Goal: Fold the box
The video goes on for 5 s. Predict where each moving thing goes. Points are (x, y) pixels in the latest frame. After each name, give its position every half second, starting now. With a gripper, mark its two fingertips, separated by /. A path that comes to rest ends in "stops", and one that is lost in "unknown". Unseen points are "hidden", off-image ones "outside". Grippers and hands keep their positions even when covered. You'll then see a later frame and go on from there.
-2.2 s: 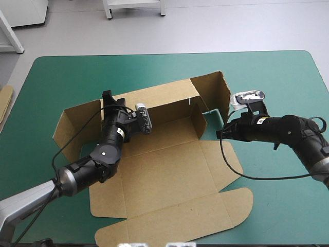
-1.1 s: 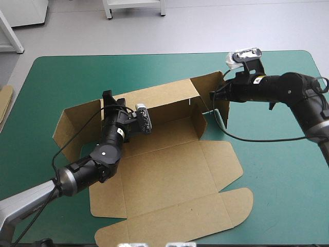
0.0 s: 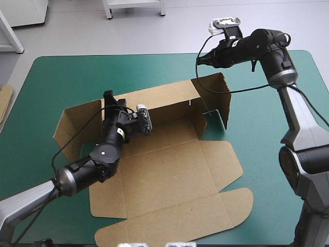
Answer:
right gripper: (209, 63)/(211, 65) (206, 71)/(209, 73) (207, 77)/(210, 78) (209, 84)/(211, 86) (211, 91)/(212, 94) (211, 100)/(212, 104) (208, 111)/(209, 115) (204, 113)/(205, 118) (195, 119)/(196, 123) (193, 119)/(194, 124) (186, 119)/(188, 124)

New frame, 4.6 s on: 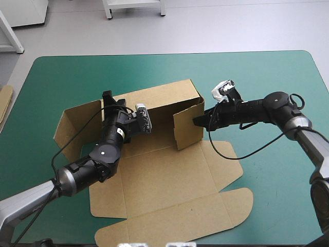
left gripper: (107, 92)/(109, 99) (104, 92)/(106, 99) (104, 92)/(106, 99) (103, 92)/(105, 99) (102, 92)/(105, 99) (104, 95)/(108, 106) (106, 97)/(110, 112) (111, 106)/(114, 122) (100, 124)/(108, 143) (88, 121)/(104, 155) (66, 124)/(72, 142)
right gripper: (193, 119)/(194, 124) (184, 119)/(186, 124) (183, 116)/(185, 120) (181, 112)/(184, 116) (180, 109)/(182, 112) (180, 107)/(185, 108) (181, 106)/(187, 104) stops

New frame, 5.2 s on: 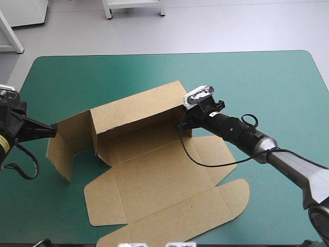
brown cardboard box: (152, 165) (154, 166) (165, 167) (175, 165) (177, 156) (176, 158) (175, 159) (173, 156) stops
left gripper: (56, 127)/(54, 134) (60, 110)/(60, 115) (52, 99)/(52, 103) (55, 99)/(55, 103) (59, 99)/(59, 103) (60, 98)/(60, 102) stops
right gripper: (181, 108)/(185, 105) (187, 109)/(190, 107) (197, 110)/(200, 108) (208, 104)/(212, 102) (219, 89)/(222, 88) (216, 92)/(220, 91) (208, 95)/(212, 94) (203, 92)/(209, 91) (203, 95)/(211, 93) (203, 98)/(214, 96) (202, 100)/(213, 99)

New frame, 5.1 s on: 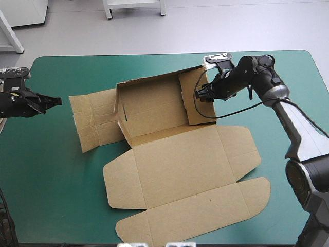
brown cardboard box: (173, 155) (173, 155) (176, 156) (179, 156) (180, 157) (180, 156) (179, 156) (179, 156) (179, 156) (179, 152) (185, 131)
right gripper: (202, 100)/(212, 99) (198, 101)/(208, 100) (207, 101)/(215, 99) (213, 101)/(219, 100) (207, 105)/(212, 104) (198, 96)/(207, 94) (199, 95)/(208, 93) (200, 102)/(211, 100) (200, 110)/(211, 107) (209, 107)/(213, 105) (222, 89)/(226, 88)

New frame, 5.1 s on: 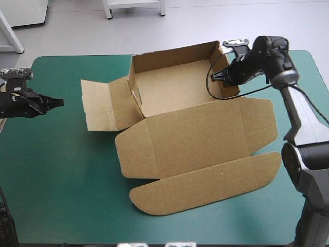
brown cardboard box: (186, 127) (179, 111) (172, 99) (171, 97) (171, 97) (172, 97) (184, 101) (191, 109) (189, 119) (188, 127) (188, 130)
left gripper: (63, 101)/(63, 104) (72, 100)/(72, 104) (83, 100)/(82, 104) (85, 94)/(85, 97) (86, 86)/(87, 90) (94, 77)/(94, 81) (116, 71)/(117, 75) (131, 64)/(132, 68) (133, 65)/(133, 69) (133, 72)/(133, 76) (134, 72)/(134, 77)
right gripper: (225, 85)/(229, 84) (235, 70)/(239, 70) (242, 58)/(246, 57) (243, 56)/(247, 55) (243, 56)/(247, 55) (243, 56)/(247, 55) (237, 61)/(242, 60) (234, 66)/(238, 65) (226, 75)/(230, 74) (221, 80)/(225, 79) (218, 84)/(222, 83)

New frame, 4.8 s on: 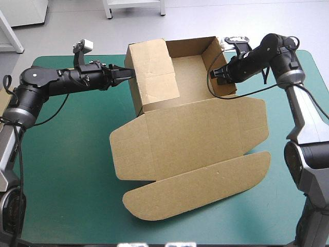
brown cardboard box: (188, 129) (188, 131) (185, 132) (183, 132) (184, 132) (185, 134) (187, 135) (187, 136) (181, 142) (179, 150) (180, 152)
left gripper: (135, 71)/(135, 76) (134, 74)/(134, 78) (137, 78)/(137, 82) (138, 80)/(138, 85) (135, 84)/(131, 88) (137, 90)/(127, 93) (137, 93)/(126, 96) (133, 93)/(126, 95) (130, 96)/(126, 97) (130, 102)/(126, 103) (131, 105)/(127, 106)
right gripper: (219, 83)/(223, 82) (216, 85)/(221, 84) (214, 86)/(218, 85) (211, 87)/(215, 86) (211, 88)/(215, 87) (211, 89)/(215, 88) (212, 90)/(216, 89) (213, 91)/(217, 89) (212, 98)/(216, 97) (211, 106)/(215, 105) (211, 108)/(215, 107)

